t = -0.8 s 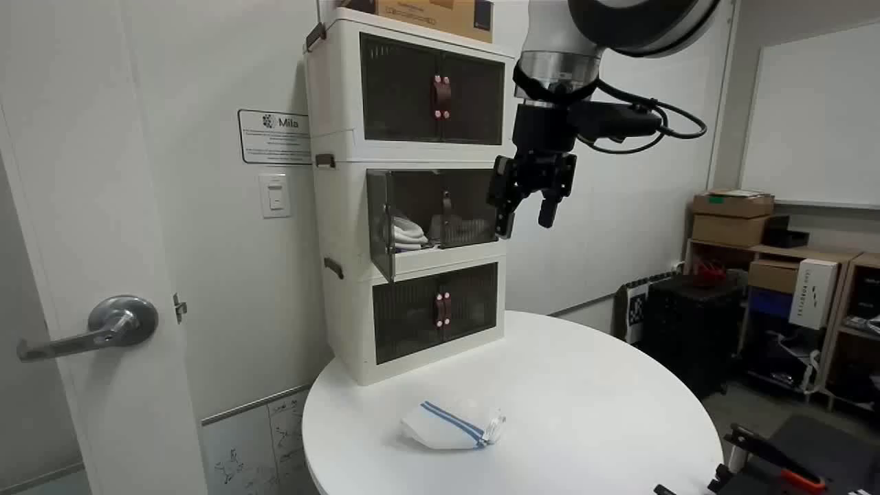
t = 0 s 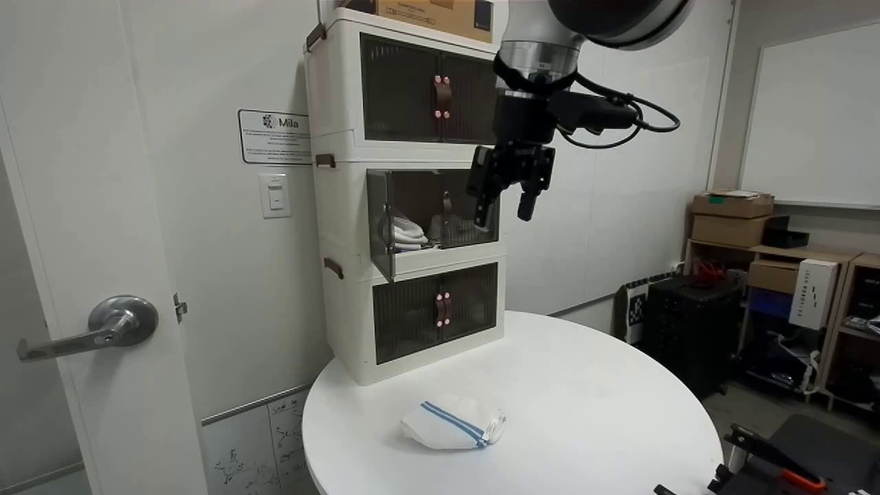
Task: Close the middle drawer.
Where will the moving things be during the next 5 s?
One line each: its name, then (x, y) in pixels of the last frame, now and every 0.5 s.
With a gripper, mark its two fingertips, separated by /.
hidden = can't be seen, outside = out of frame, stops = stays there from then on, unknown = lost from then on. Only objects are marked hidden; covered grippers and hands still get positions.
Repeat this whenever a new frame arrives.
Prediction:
translucent dark cabinet door: (381, 221) (381, 221) (381, 221) (382, 221) (382, 221) (384, 221) (392, 220) (400, 219) stops
gripper: (521, 219)/(483, 229) (481, 205)/(443, 212) (442, 198)/(402, 200) (423, 189)/(381, 193) (417, 178)/(374, 186) (422, 177)/(380, 189) (434, 172)/(394, 186) (454, 169)/(416, 186) (472, 165)/(434, 183) (456, 176)/(415, 184) (444, 181)/(402, 179)

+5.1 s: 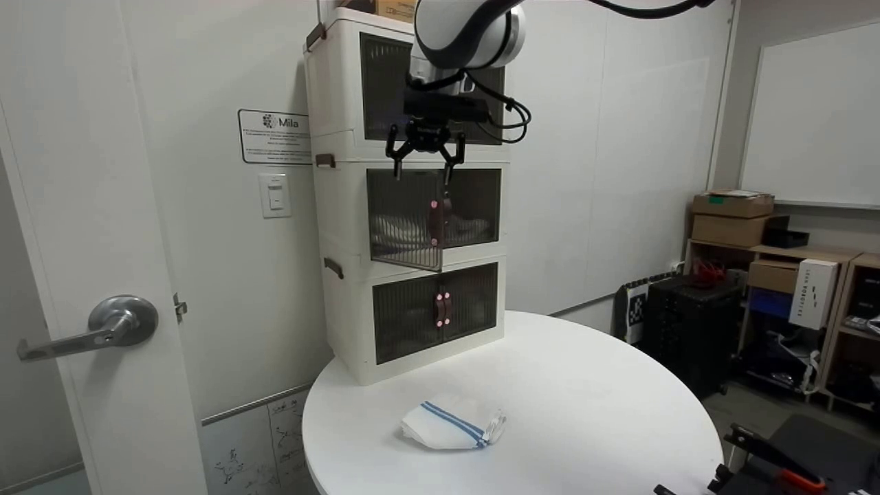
gripper: (444, 182)/(401, 179) (485, 175)/(444, 184) (483, 159)/(442, 172) (443, 162)/(403, 165) (456, 182)/(417, 183) (449, 189)/(413, 190) (440, 187)/(406, 190) (433, 182)/(399, 186) (435, 187)/(403, 192) stops

